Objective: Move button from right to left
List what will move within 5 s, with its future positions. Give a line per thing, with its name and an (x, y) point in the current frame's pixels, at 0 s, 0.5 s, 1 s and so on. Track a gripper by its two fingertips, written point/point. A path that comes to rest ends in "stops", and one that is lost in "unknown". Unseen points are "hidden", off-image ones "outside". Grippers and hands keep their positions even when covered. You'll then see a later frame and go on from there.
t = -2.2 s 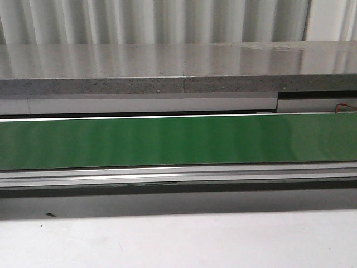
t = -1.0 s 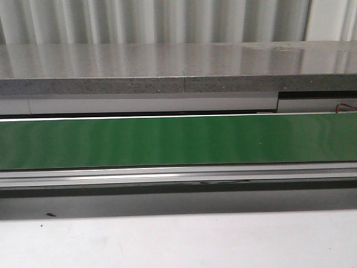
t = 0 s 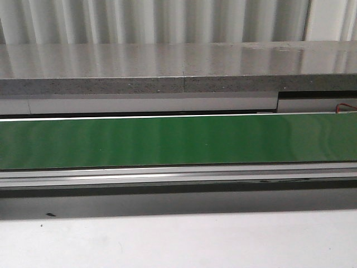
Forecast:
yellow push button with blue base: hidden hidden hidden hidden hidden hidden hidden hidden hidden (354, 124) (335, 128)

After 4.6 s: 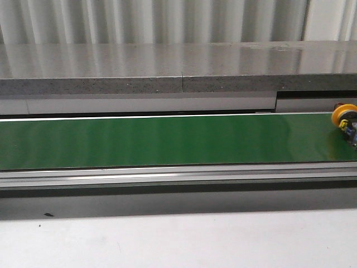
yellow push button with blue base: (351, 126) (331, 129) (305, 130) (278, 131) (250, 131) (222, 132) (194, 133) (168, 133) (139, 134) (112, 135) (104, 132)
robot's left gripper: outside outside outside outside outside outside outside outside/(29, 90) (83, 118)/(133, 111) (96, 161)/(146, 158) (98, 167)/(122, 166)

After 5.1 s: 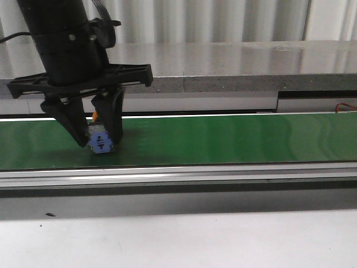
yellow push button with blue base: (103, 131) (18, 93) hidden hidden hidden hidden hidden hidden hidden hidden hidden
robot's left gripper: (95, 163)/(119, 162) (6, 120)/(31, 119) outside outside outside outside outside outside outside outside outside

